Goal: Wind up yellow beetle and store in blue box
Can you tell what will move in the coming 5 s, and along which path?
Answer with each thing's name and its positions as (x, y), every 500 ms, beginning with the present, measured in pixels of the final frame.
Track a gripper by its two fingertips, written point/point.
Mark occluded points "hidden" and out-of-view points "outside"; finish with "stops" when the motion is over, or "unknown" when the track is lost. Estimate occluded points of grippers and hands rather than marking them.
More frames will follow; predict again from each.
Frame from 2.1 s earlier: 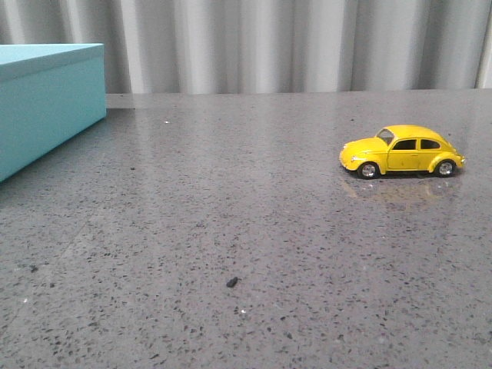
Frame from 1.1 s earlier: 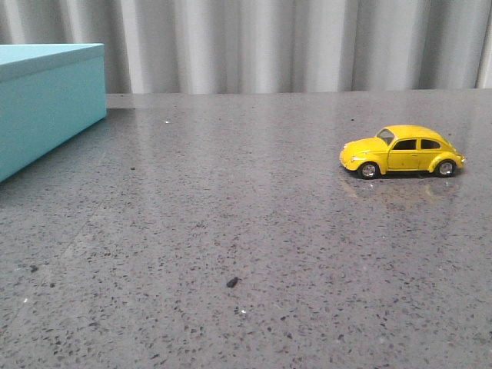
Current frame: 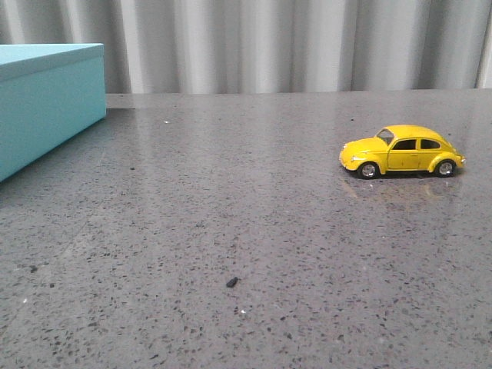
robot's right gripper: outside outside outside outside outside outside outside outside outside outside (401, 66)/(401, 66)

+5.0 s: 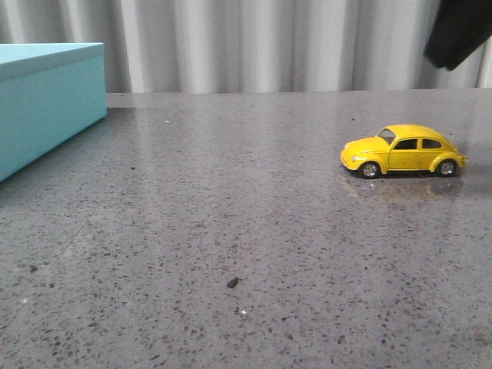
yellow toy beetle car: (403, 152) (403, 152) (403, 152) (403, 152) (406, 152) (421, 151) (436, 150) (409, 150) (371, 150) (289, 151) (78, 155)
robot's right gripper: (401, 66)/(401, 66) (372, 105)/(372, 105) (381, 106)/(381, 106) (381, 106)/(381, 106) (378, 120)/(378, 120) (376, 125)/(376, 125) (403, 125)/(403, 125) (469, 130)/(469, 130) (470, 78)/(470, 78) (449, 16)/(449, 16) (446, 14)/(446, 14)

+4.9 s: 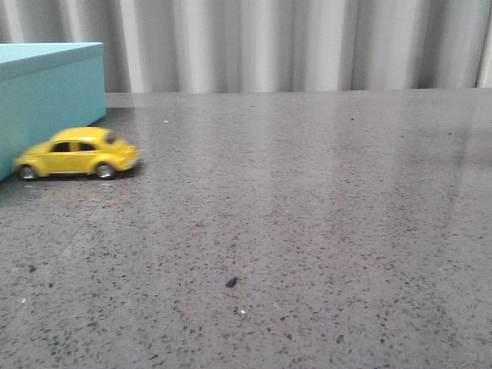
robot's left gripper: outside outside outside outside (65, 11)/(68, 28) (77, 39)/(78, 58) (93, 59)/(93, 83) (100, 96)/(97, 122) (106, 113)/(101, 140) (106, 124)/(101, 152) (109, 138)/(104, 166)
robot's right gripper: (446, 14)/(446, 14) outside outside outside stops

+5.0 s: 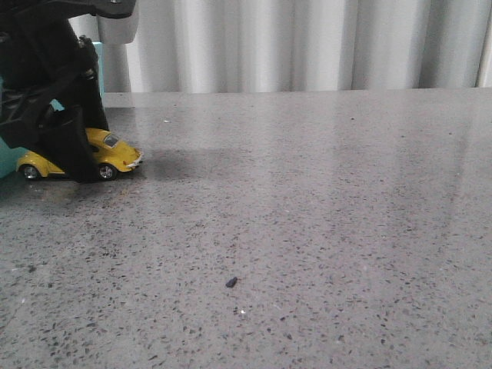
yellow toy beetle car: (79, 155) (83, 155) (110, 53) hidden hidden hidden hidden hidden hidden hidden hidden
robot's left gripper: (109, 138)/(104, 166) (108, 142)/(105, 160) (138, 62)/(136, 76) outside outside outside outside/(3, 111) outside/(5, 111) outside/(10, 110) outside outside

